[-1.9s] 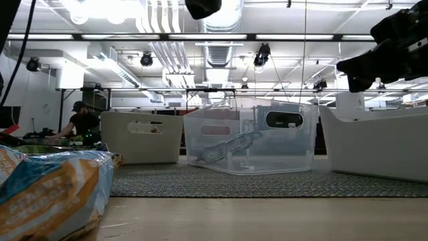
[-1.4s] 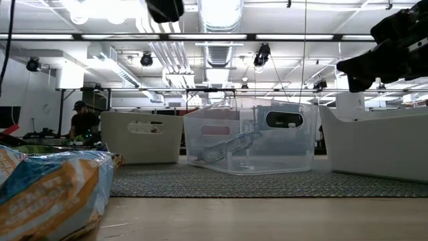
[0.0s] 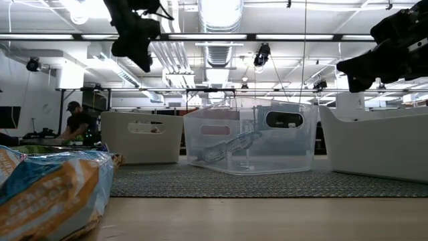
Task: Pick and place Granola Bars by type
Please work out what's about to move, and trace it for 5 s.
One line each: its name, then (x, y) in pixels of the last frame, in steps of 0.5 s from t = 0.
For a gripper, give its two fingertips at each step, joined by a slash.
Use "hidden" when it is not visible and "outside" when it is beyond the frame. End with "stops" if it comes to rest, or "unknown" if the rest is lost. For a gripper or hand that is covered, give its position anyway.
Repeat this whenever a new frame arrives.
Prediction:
blue-wrapped granola bar: hidden hidden hidden hidden hidden hidden hidden hidden hidden (160, 105) (183, 81)
robot's left gripper: (147, 71)/(147, 71) (139, 88)/(139, 88) (140, 108)/(141, 108) (132, 117)/(141, 116) (127, 130)/(137, 130) (125, 145)/(135, 145) (122, 151)/(132, 152) (125, 153)/(130, 153) (135, 141)/(137, 141) (160, 104)/(162, 103) (185, 84)/(187, 82)

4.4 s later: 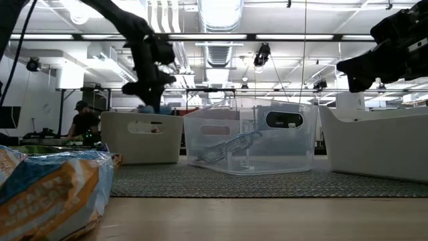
blue-wrapped granola bar: (154, 110) (180, 84) (196, 69) (209, 50) (219, 43) (230, 78) (236, 80) (248, 102) (267, 155) stops
robot's left gripper: (155, 111)/(157, 110) (181, 87)/(183, 86) (197, 72)/(198, 70) (211, 52)/(213, 49) (225, 48)/(227, 44) (232, 80)/(234, 76) (239, 83)/(242, 79) (241, 85)/(247, 76) (241, 84)/(245, 77) (242, 70)/(242, 69) (221, 52)/(221, 52)

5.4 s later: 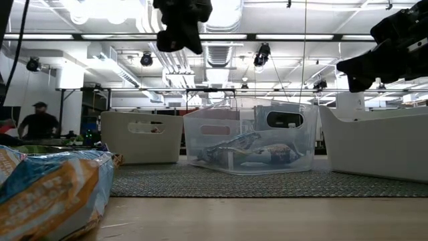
robot's left gripper: (198, 52)/(198, 52) (185, 66)/(185, 66) (178, 78)/(179, 77) (168, 83)/(175, 80) (154, 98)/(163, 95) (138, 109)/(147, 108) (134, 125)/(143, 125) (123, 139)/(132, 141) (129, 144)/(138, 146) (129, 148)/(138, 150) (131, 151)/(140, 153)

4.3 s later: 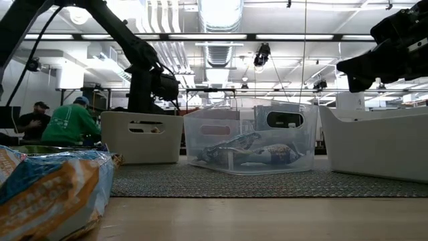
blue-wrapped granola bar: hidden hidden hidden hidden hidden hidden hidden hidden hidden (145, 125) (148, 110)
robot's left gripper: (129, 146)/(138, 148) (131, 151)/(140, 153) (130, 150)/(139, 152) (138, 142)/(146, 143) (139, 146)/(148, 147) (140, 148)/(147, 149) (143, 149)/(146, 149) (143, 149)/(144, 149) (144, 141)/(144, 141) (152, 125)/(153, 125) (163, 103)/(163, 103)

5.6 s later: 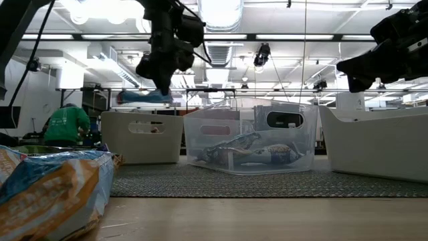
blue-wrapped granola bar: (144, 97) (131, 98) hidden hidden hidden hidden hidden hidden hidden hidden hidden
robot's left gripper: (162, 94)/(163, 94) (151, 95)/(151, 95) (147, 99)/(149, 98) (145, 99)/(147, 98) (145, 97)/(145, 97) (135, 71)/(135, 71) (122, 45)/(122, 45) (82, 13)/(82, 13) (59, 29)/(59, 29) (17, 58)/(17, 58) outside

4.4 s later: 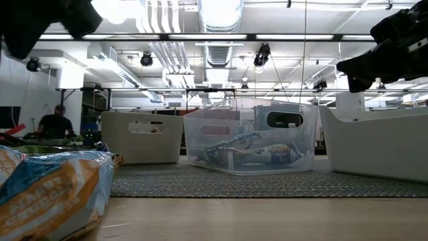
robot's left gripper: (24, 50)/(24, 50) outside outside outside outside outside outside outside outside outside outside

